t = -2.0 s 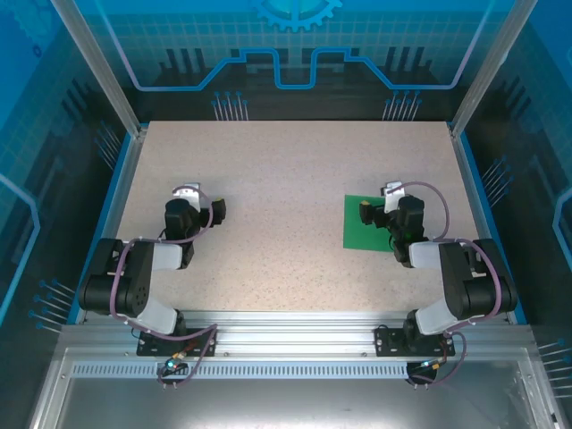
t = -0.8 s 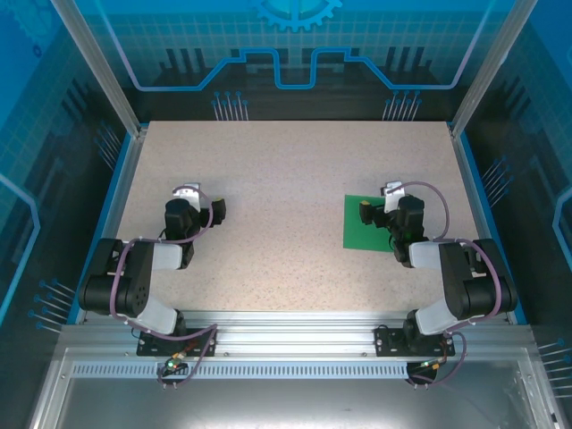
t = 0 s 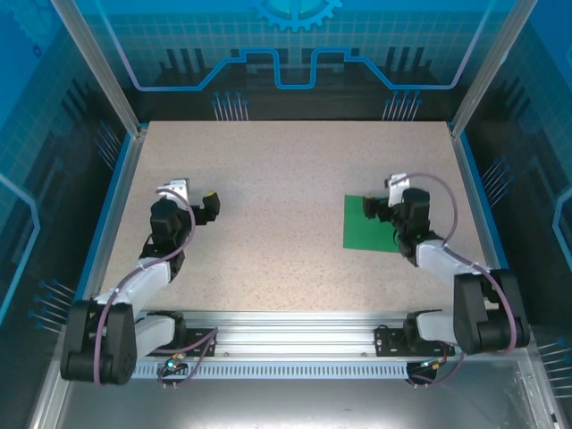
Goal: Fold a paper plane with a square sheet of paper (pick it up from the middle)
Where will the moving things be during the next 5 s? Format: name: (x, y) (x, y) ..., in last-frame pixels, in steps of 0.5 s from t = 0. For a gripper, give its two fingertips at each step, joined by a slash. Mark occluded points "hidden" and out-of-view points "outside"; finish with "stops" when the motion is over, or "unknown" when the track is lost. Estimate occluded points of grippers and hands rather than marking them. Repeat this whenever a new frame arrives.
green square paper sheet: (375, 223) (375, 223) (375, 223) (375, 223) (375, 223) (353, 231) (348, 232) (342, 235) (333, 240) stops
robot's left gripper: (180, 194)/(211, 193) (171, 200)/(197, 186) (221, 224)/(242, 213) (261, 238)/(285, 233) (253, 229)/(278, 225) (243, 229)/(269, 224) (240, 231)/(266, 226) (240, 234)/(266, 228) (233, 234)/(259, 229) (239, 237)/(266, 233) (257, 231)/(283, 227)
robot's right gripper: (369, 196)/(400, 191) (362, 202)/(390, 206) (339, 219)/(365, 222) (324, 224)/(351, 226) (326, 224)/(353, 227) (306, 238)/(332, 238) (322, 224)/(350, 226) (312, 242)/(339, 241) (312, 243)/(342, 240) (320, 243)/(351, 241) (315, 234)/(345, 235)

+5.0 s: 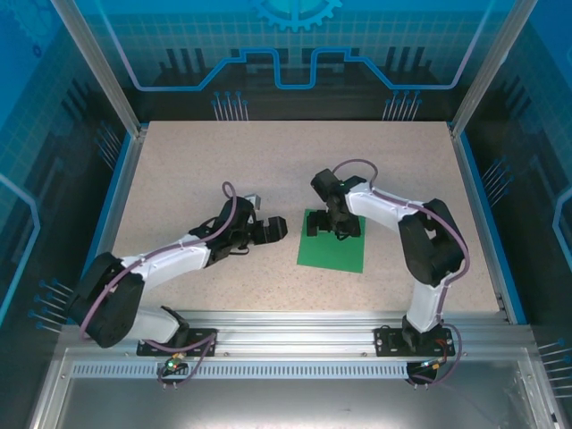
green square paper sheet: (333, 240) (333, 240) (333, 240) (333, 240) (333, 240) (333, 240) (332, 241) (327, 239) (312, 231) (324, 237) (330, 241)
robot's left gripper: (257, 231)/(283, 227) (267, 229)/(292, 224) (267, 229)/(292, 225) (268, 230)/(293, 225) (269, 230)/(293, 226) (269, 230)/(293, 226) (269, 232)/(294, 227) (269, 231)/(294, 227) (267, 230)/(292, 224) (268, 227)/(292, 221) (276, 229)/(301, 223)
robot's right gripper: (315, 235)/(345, 235) (316, 238)/(346, 239) (316, 239)/(345, 241) (314, 238)/(343, 240) (314, 237)/(344, 240) (315, 238)/(343, 241) (321, 238)/(341, 240) (320, 239)/(331, 240) (303, 228)/(313, 230) (323, 236)/(335, 240) (328, 237)/(349, 241)

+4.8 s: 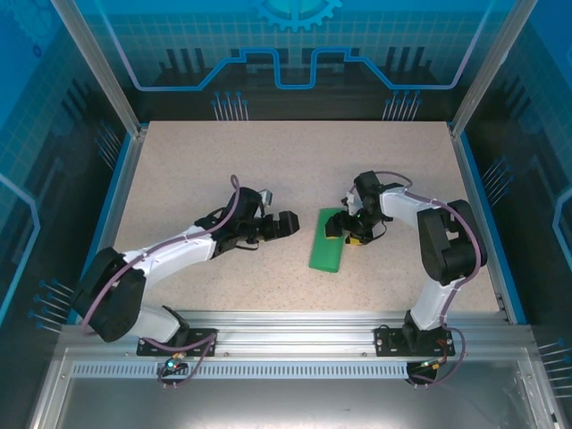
robot's left gripper: (272, 232)/(297, 225) (279, 229)/(303, 222) (285, 228)/(309, 221) (287, 228)/(309, 222) (287, 228)/(309, 223) (288, 228)/(309, 223) (288, 228)/(308, 223) (290, 229)/(307, 224) stops

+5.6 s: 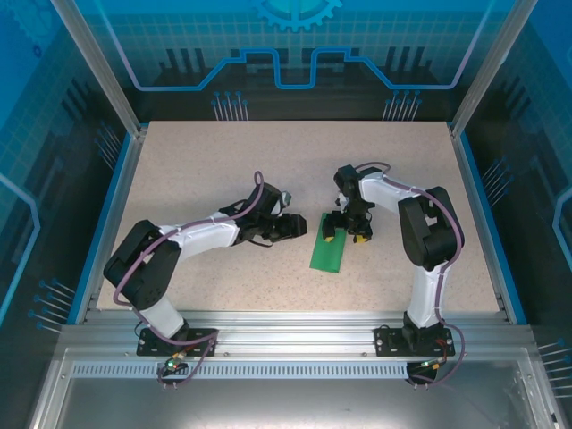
robot's left gripper: (293, 234)/(305, 231) (303, 239)/(303, 239) (316, 245)/(317, 245) (316, 249)/(317, 249) stops
robot's right gripper: (329, 241)/(354, 242) (330, 241)/(354, 242) (330, 241)/(354, 242) (330, 241)/(354, 242) (327, 236)/(355, 240) (333, 228)/(339, 231) (331, 242)/(334, 244) (333, 243)/(338, 246) (333, 249)/(338, 252) (333, 252)/(339, 255) (332, 263)/(338, 266)

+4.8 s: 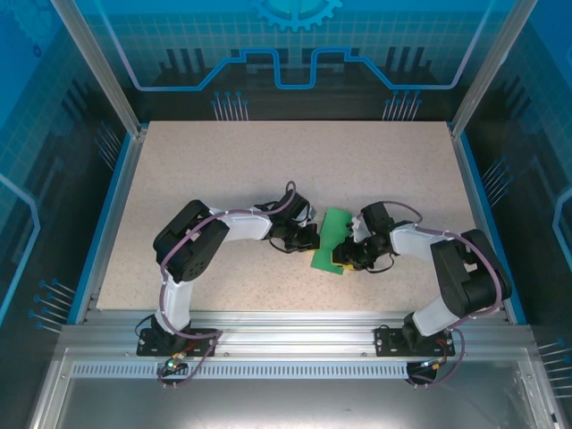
robot's right gripper: (332, 262)/(338, 265) (332, 262)/(338, 265) (332, 270)/(338, 273) (339, 242)/(345, 245) (340, 233)/(346, 236) (341, 233)/(346, 236) (340, 216)/(346, 220) (343, 221)/(348, 225) (343, 216)/(348, 220) (344, 209)/(350, 214) (347, 216)/(352, 221)

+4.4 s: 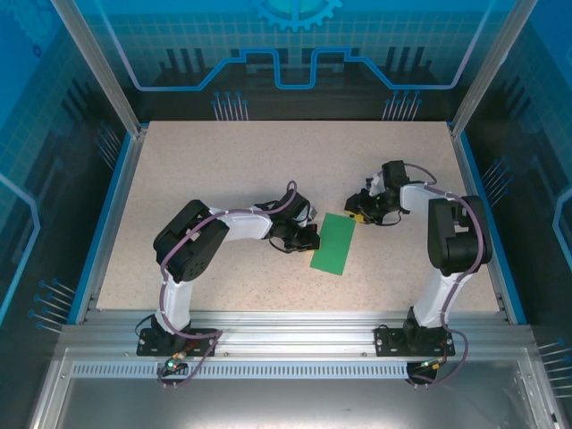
robot's right gripper: (344, 211)/(350, 216) (347, 215)/(352, 221) (348, 211)/(353, 217) (348, 214)/(354, 221) (342, 225)/(349, 231) (343, 218)/(350, 224) (343, 216)/(349, 221) (344, 213)/(350, 219) (344, 211)/(351, 218) (338, 246)/(346, 251) (330, 263)/(338, 267)

